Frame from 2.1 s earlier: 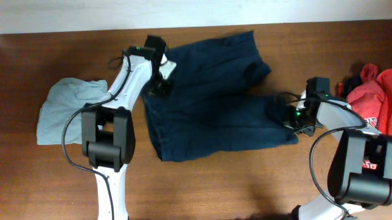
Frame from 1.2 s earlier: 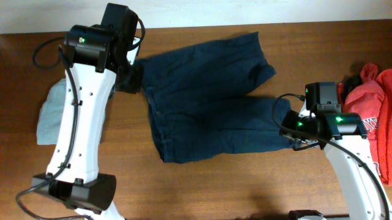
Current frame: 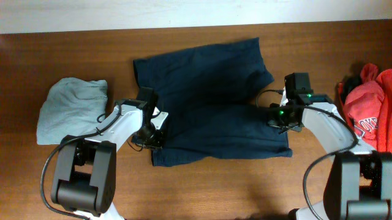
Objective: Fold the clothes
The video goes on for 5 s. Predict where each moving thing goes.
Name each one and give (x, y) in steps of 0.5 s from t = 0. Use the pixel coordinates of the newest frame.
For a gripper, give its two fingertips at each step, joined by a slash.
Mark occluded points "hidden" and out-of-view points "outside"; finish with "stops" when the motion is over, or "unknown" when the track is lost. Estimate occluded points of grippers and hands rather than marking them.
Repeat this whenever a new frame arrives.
navy blue shorts: (207, 105) (199, 109) (193, 111) (197, 111) (205, 111) (208, 111) stops
robot's left gripper: (156, 146)/(159, 146) (135, 146)/(143, 147) (129, 133)/(144, 133) (135, 102)/(152, 102) (135, 102)/(152, 101) (120, 104)/(139, 105) (110, 125)/(135, 125) (126, 153)/(150, 150) (142, 148)/(146, 147) (145, 153)/(145, 153) (145, 154)/(145, 154)
robot's right gripper: (274, 123)/(274, 123) (274, 150)/(274, 150) (265, 95)/(265, 95) (246, 90)/(246, 90) (271, 92)/(271, 92) (299, 80)/(299, 80) (301, 127)/(315, 131) (267, 166)/(286, 176) (265, 166)/(284, 175) (260, 174)/(277, 184) (261, 173)/(268, 179)

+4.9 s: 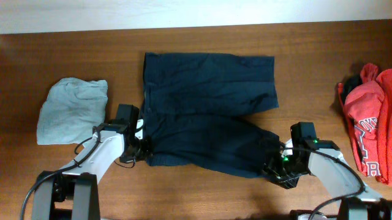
navy blue shorts: (207, 114) (205, 117) (206, 122) (205, 118) (198, 107) (196, 101) (194, 95) (193, 92) stops
robot's left gripper: (145, 154)/(145, 154) (144, 157)/(145, 157) (138, 152)/(138, 152) (144, 120)/(145, 120) (137, 100)/(138, 100) (131, 90)/(131, 90) (132, 84)/(139, 83) (122, 79)/(139, 79) (165, 97)/(165, 97) (148, 68)/(150, 68) (162, 75)/(165, 76)
robot's right gripper: (259, 171)/(271, 180) (275, 164)/(275, 164) (294, 161)/(294, 161) (274, 114)/(275, 114) (263, 94)/(263, 94) (260, 89)/(260, 89) (255, 74)/(262, 80) (255, 84)/(258, 86) (228, 99)/(230, 99) (229, 107)/(229, 108) (229, 100)/(229, 100)

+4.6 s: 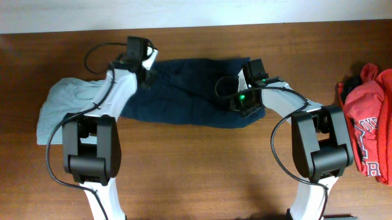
navy blue shorts: (192, 93) (191, 94) (189, 95) (186, 96) (186, 97) (187, 99) (211, 114) (216, 113) (216, 112) (214, 109) (213, 109)
robot's left gripper: (139, 72)/(140, 73) (168, 73)/(171, 75) (166, 91)/(166, 91) (161, 94)/(163, 95) (145, 68)/(155, 72) (141, 90)/(146, 91) (128, 89)/(137, 91) (154, 77)/(158, 77) (197, 89)/(197, 90) (184, 87)/(185, 88) (174, 88)/(175, 88)
robot's right gripper: (229, 108)/(229, 108) (229, 86)/(230, 86) (229, 87)/(230, 87) (260, 93)/(260, 93) (236, 95)/(236, 95) (216, 114)/(216, 114) (246, 137)/(246, 137) (250, 99)/(251, 99) (225, 105)/(225, 105) (230, 106)/(230, 106) (263, 109)/(264, 109)

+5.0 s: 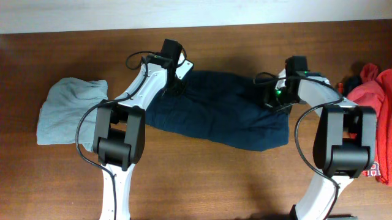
navy blue shorts: (214, 109) (209, 108) (204, 108) (204, 110) (205, 112) (205, 112) (208, 112) (213, 113) stops
robot's left gripper: (175, 88)/(175, 88) (163, 85)/(168, 87) (153, 77)/(158, 79) (154, 80)/(159, 82) (130, 84)/(142, 85) (121, 110)/(132, 104) (129, 109)/(143, 102) (152, 108)/(156, 107) (147, 109)/(147, 109) (132, 109)/(149, 105) (141, 108)/(156, 103)
robot's right gripper: (263, 108)/(263, 108) (233, 101)/(233, 101) (194, 115)/(194, 115) (203, 142)/(203, 142) (210, 138)/(210, 138) (215, 118)/(234, 113) (219, 117)/(236, 113) stops

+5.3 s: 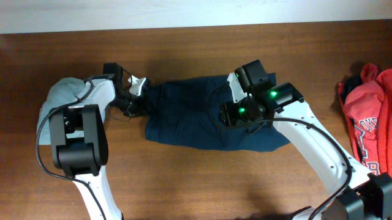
navy blue shorts: (216, 113) (206, 117) (188, 108) (214, 116) (222, 117) (228, 124) (246, 133) (243, 134) (242, 132) (241, 131) (239, 126)
robot's left gripper: (154, 111)/(156, 110) (139, 110)/(139, 109) (142, 78)/(142, 78) (204, 86)/(205, 86) (235, 123)/(235, 123) (238, 135)/(238, 135) (264, 139)/(265, 140) (243, 129)/(255, 146) (186, 87)/(209, 98) (216, 93)/(236, 107) (226, 121)/(227, 123)
robot's right gripper: (221, 117)/(236, 114) (236, 114)/(249, 113) (262, 110)/(275, 113) (299, 108)/(311, 116) (307, 105)/(317, 116) (306, 105)/(317, 117) (310, 103)/(319, 114) (310, 102)/(321, 115) (309, 103)/(321, 116) (298, 107)/(311, 117) (298, 107)/(311, 117)

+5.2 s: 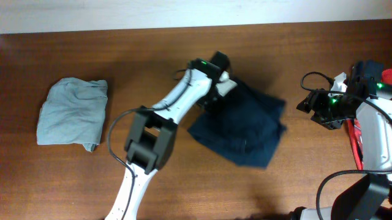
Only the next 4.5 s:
navy blue shorts: (238, 122) (217, 98) (218, 109) (216, 109) (214, 110) (214, 110) (214, 110) (213, 110) (213, 110) (209, 108)
robot's left gripper: (219, 112)/(220, 112) (187, 103)/(196, 103) (185, 112)/(196, 114) (172, 90)/(190, 92) (193, 92)/(196, 93) (191, 90)/(193, 91) (191, 90)/(193, 91) (190, 90)/(193, 91) (188, 91)/(191, 92) (179, 89)/(188, 92)
robot's right gripper: (297, 107)/(311, 117) (265, 100)/(267, 100) (226, 111)/(226, 111) (229, 127)/(229, 127) (231, 129)/(231, 129) (221, 113)/(221, 113) (191, 135)/(191, 135) (193, 126)/(193, 126) (224, 139)/(224, 139) (251, 135)/(251, 135)

